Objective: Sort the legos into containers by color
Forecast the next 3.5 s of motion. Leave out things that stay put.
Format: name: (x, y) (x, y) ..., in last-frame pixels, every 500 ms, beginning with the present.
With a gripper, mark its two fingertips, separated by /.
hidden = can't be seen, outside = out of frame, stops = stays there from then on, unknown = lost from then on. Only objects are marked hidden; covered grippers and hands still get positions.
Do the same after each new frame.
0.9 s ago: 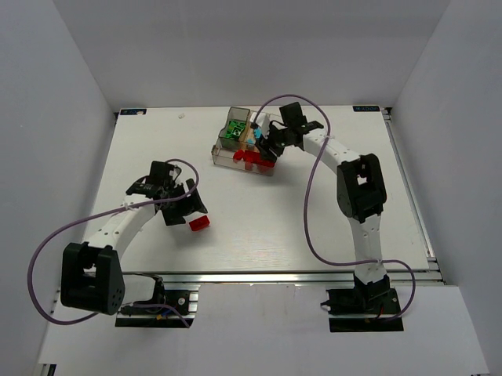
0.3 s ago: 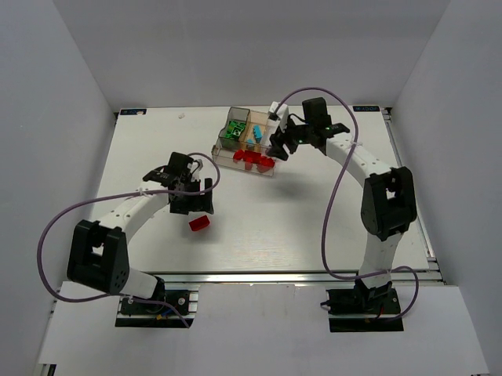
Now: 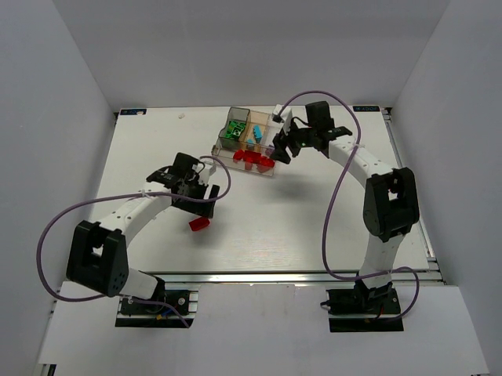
red lego brick: (199, 223) (198, 224) (198, 223) (212, 199) (238, 152) (242, 150) (235, 154) (235, 154)
robot's left gripper: (191, 209)/(212, 216) (191, 213)/(207, 224) (197, 216)/(205, 222) (205, 203)/(212, 207) (239, 140)/(247, 142) (237, 139)/(251, 140) (224, 130)/(247, 131) (200, 153)/(224, 153)
robot's right gripper: (270, 157)/(277, 143) (273, 158)/(280, 144) (275, 158)/(283, 145) (277, 158)/(285, 145) (280, 161)/(288, 148) (288, 160)/(297, 147) (289, 154)/(304, 141) (302, 136)/(323, 126)

